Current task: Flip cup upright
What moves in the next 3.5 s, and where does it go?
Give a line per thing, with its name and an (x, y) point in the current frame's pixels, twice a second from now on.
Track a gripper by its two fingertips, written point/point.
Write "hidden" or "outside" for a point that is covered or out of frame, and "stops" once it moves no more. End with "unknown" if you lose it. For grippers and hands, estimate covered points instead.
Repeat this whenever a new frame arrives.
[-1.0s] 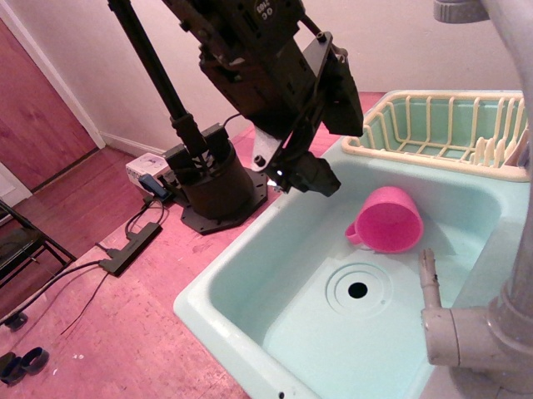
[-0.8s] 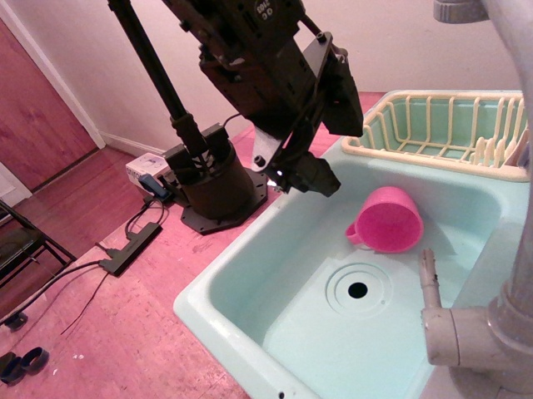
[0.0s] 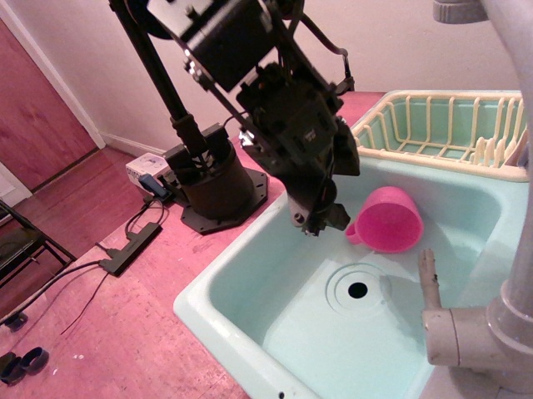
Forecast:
pink plastic cup: (386, 219) (386, 219) (386, 219) (386, 219) (386, 220) (387, 246) (384, 317) (373, 326)
black robot gripper: (345, 224)/(356, 171) (354, 247)/(358, 195) (371, 245)/(371, 196) (380, 222)/(380, 189) (395, 207)/(395, 190) (398, 228)/(398, 215) (391, 289)/(391, 277) (371, 317)/(371, 303)

